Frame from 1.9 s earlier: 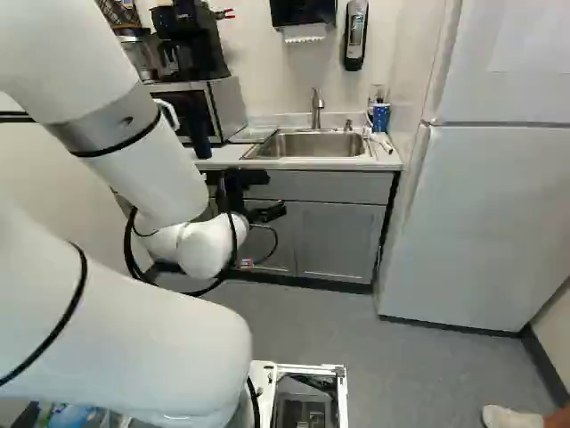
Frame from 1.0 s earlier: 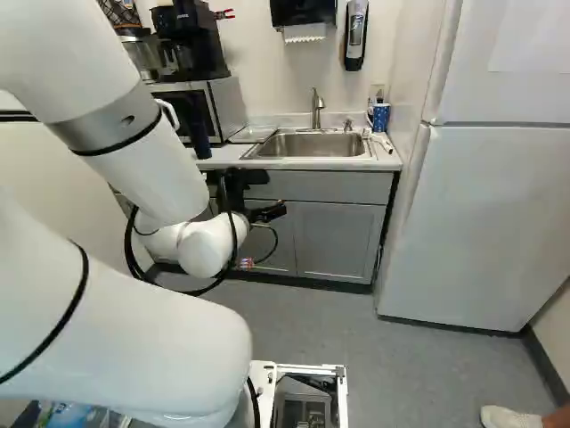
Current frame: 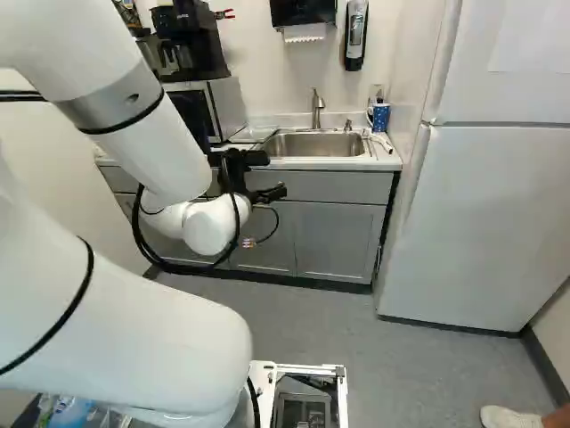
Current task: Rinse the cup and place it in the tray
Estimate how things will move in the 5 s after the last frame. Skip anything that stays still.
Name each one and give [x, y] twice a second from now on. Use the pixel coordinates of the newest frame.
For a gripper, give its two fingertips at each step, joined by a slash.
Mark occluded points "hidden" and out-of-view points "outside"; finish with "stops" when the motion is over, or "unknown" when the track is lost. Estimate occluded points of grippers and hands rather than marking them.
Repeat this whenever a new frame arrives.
black two-finger gripper: [283, 185]/[233, 182] [283, 173]/[233, 170] [283, 160]/[232, 159] [284, 150]/[232, 148] [283, 140]/[232, 138] [282, 133]/[230, 131] [282, 125]/[229, 124] [281, 118]/[228, 117] [281, 110]/[228, 110] [281, 103]/[227, 103] [281, 92]/[226, 92]

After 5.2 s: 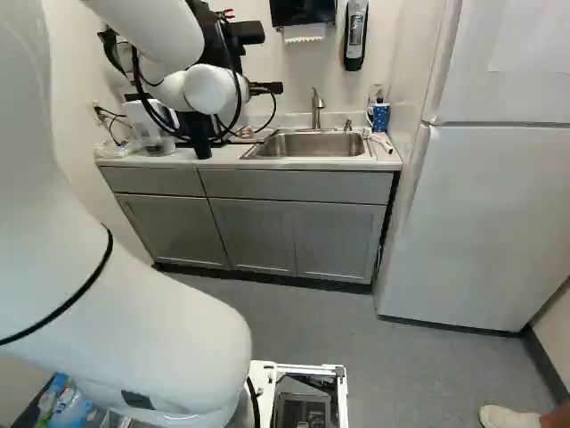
dark blue cup: [199, 138] [199, 138] [199, 138] [199, 138] [196, 140] [189, 142] [174, 146] [159, 151] [144, 156] [128, 163] [117, 168]
metal faucet handle: [316, 95] [316, 95] [316, 95] [316, 95] [314, 95] [310, 95] [302, 96] [294, 97] [287, 99] [283, 101] [282, 102]

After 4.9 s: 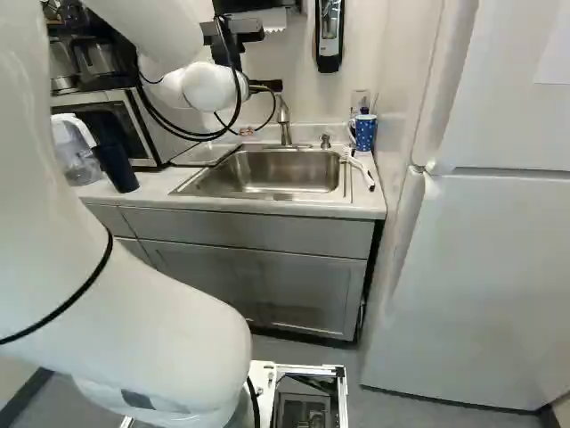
black two-finger gripper: [281, 86]/[225, 86] [281, 86]/[225, 86] [281, 86]/[225, 86] [281, 87]/[227, 87] [283, 90]/[232, 90] [288, 93]/[241, 93] [292, 96]/[248, 96] [293, 99]/[252, 98] [294, 100]/[254, 99] stops

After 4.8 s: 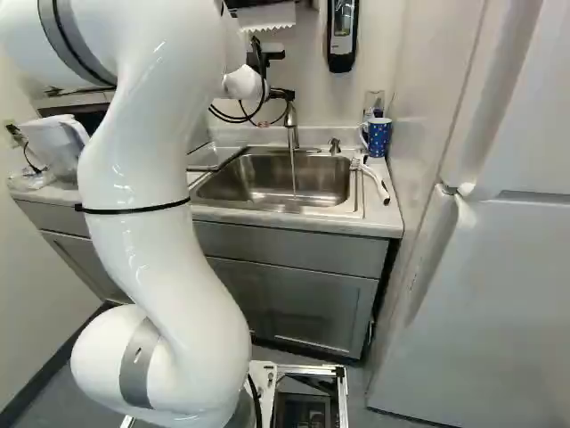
black two-finger gripper: [293, 95]/[255, 95] [293, 95]/[255, 95] [295, 96]/[255, 95] [301, 97]/[258, 96] [306, 101]/[261, 99] [309, 119]/[260, 117] [306, 145]/[257, 143] [301, 168]/[253, 165] [299, 169]/[250, 166] [286, 166]/[237, 165] [271, 167]/[222, 166]

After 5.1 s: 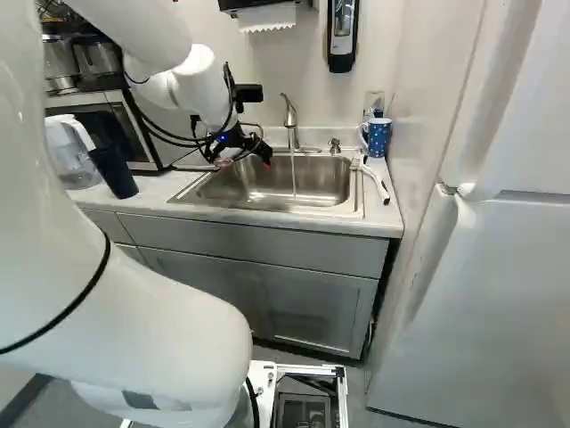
black two-finger gripper: [268, 167]/[219, 166] [252, 166]/[203, 167] [238, 168]/[187, 169] [222, 169]/[170, 172] [205, 169]/[152, 175] [187, 170]/[133, 178] [172, 170]/[116, 180] [162, 169]/[107, 179] [152, 168]/[97, 178] [147, 168]/[92, 177] [143, 166]/[89, 175]

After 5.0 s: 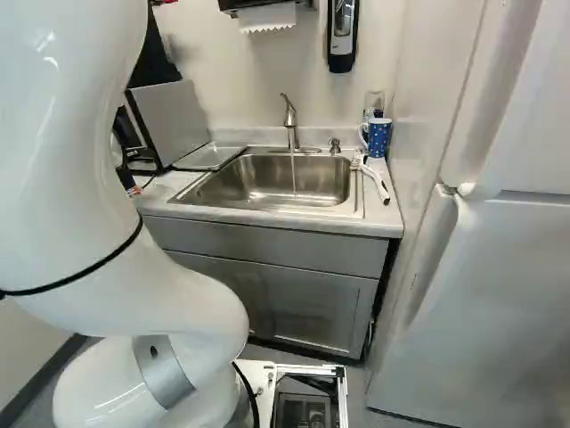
dark blue cup: [115, 172] [115, 172] hidden hidden hidden hidden hidden hidden hidden hidden [183, 137]
black two-finger gripper: [143, 166]/[89, 175] [139, 164]/[85, 172] [135, 164]/[88, 172] [132, 165]/[91, 171] [130, 165]/[94, 170] [128, 163]/[96, 169] [127, 162]/[98, 167] [142, 152]/[111, 156] [159, 140]/[128, 144] [177, 134]/[146, 138] [195, 129]/[163, 131]

